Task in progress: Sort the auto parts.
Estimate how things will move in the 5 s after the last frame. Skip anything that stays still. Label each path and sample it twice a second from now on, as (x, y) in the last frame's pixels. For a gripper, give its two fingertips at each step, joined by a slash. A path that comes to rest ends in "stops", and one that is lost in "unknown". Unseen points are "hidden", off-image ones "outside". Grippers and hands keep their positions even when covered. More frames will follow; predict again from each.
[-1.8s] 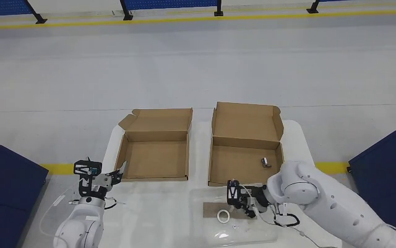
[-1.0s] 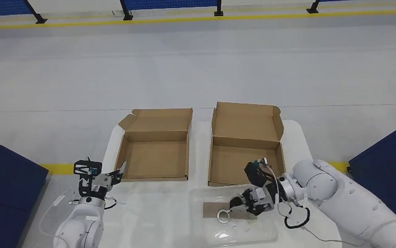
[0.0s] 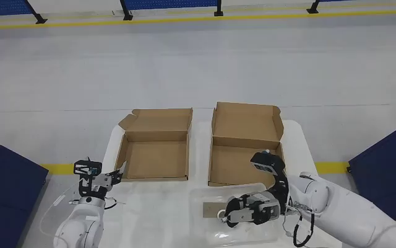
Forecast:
small silver metal fitting: (224, 219) (224, 220) (238, 211) (267, 199) (288, 196) (282, 189) (295, 190) (330, 187) (316, 190) (310, 193) (286, 180)
robot's right gripper: (227, 218)/(226, 217) (227, 218)/(226, 218) (231, 214)/(230, 213) (280, 196)/(278, 196) (302, 199)/(300, 199) (286, 184)/(284, 184) (294, 194)/(291, 193) (335, 182)/(332, 182) (314, 187)/(311, 187) (317, 190)/(314, 190) (305, 182)/(302, 182)

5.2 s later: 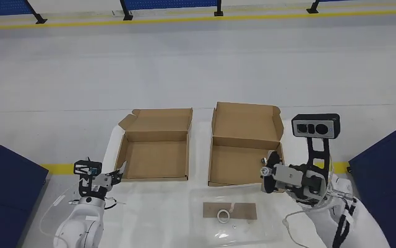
small silver metal fitting: (265, 171) (251, 161) (247, 153) (257, 149) hidden hidden hidden hidden hidden hidden hidden
robot's right gripper: (271, 170)/(269, 170) (256, 165)/(255, 165) (247, 152)/(247, 151) (255, 150)/(255, 150) (257, 149)/(257, 149) (252, 155)/(252, 154) (253, 153)/(254, 153) (249, 153)/(250, 153) (248, 156)/(249, 156) (248, 156)/(249, 156) (242, 156)/(254, 155)

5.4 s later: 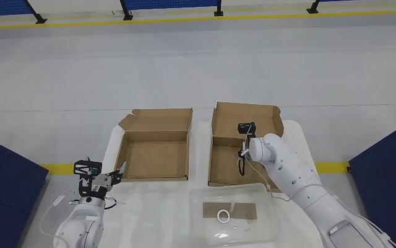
robot's right gripper: (233, 154)/(259, 153) (229, 152)/(259, 148) (229, 173)/(258, 158) (227, 190)/(252, 165) (231, 207)/(252, 176) (235, 234)/(245, 193) (235, 240)/(243, 198) (236, 237)/(243, 197) (235, 239)/(242, 199) (234, 240)/(241, 201) (234, 240)/(238, 207)

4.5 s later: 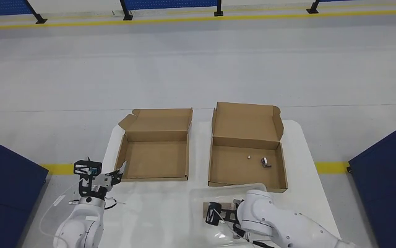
small silver metal fitting: hidden hidden hidden hidden hidden hidden hidden hidden (227, 220) (232, 227) (241, 230)
robot's right gripper: (234, 240)/(241, 201) (234, 240)/(238, 207) (235, 232)/(237, 218) (234, 231)/(234, 223) (233, 224)/(233, 223) (230, 223)/(230, 222) (232, 225)/(232, 225) (229, 220)/(229, 219) (228, 219)/(228, 219) (228, 221)/(228, 221) (238, 232)/(238, 231)

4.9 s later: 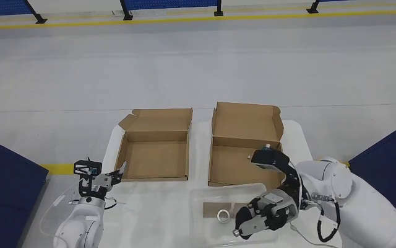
small silver metal fitting: (236, 232) (262, 220) (288, 208) (313, 196) (338, 171) (330, 165) (339, 164) (338, 166) (335, 167) (333, 164) (306, 162)
robot's right gripper: (239, 232)/(238, 231) (253, 237)/(252, 236) (302, 225)/(300, 225) (316, 195)/(314, 195) (328, 173)/(326, 174) (322, 166)/(320, 167) (354, 160)/(352, 161) (331, 169)/(329, 169) (343, 168)/(340, 169) (333, 161)/(331, 161) (300, 159)/(299, 159)

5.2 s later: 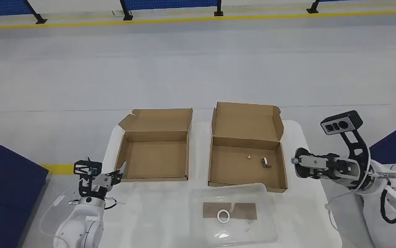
small silver metal fitting: (295, 161) (269, 144) (267, 145) hidden hidden hidden hidden hidden hidden hidden hidden
robot's right gripper: (297, 160)/(296, 160) (269, 144)/(270, 144) (268, 142)/(269, 142) (268, 149)/(269, 149) (266, 151)/(267, 151) (257, 150)/(257, 150) (255, 152)/(256, 152) (254, 154)/(255, 154) (253, 156)/(254, 156) (250, 155)/(256, 155) (247, 149)/(259, 151)

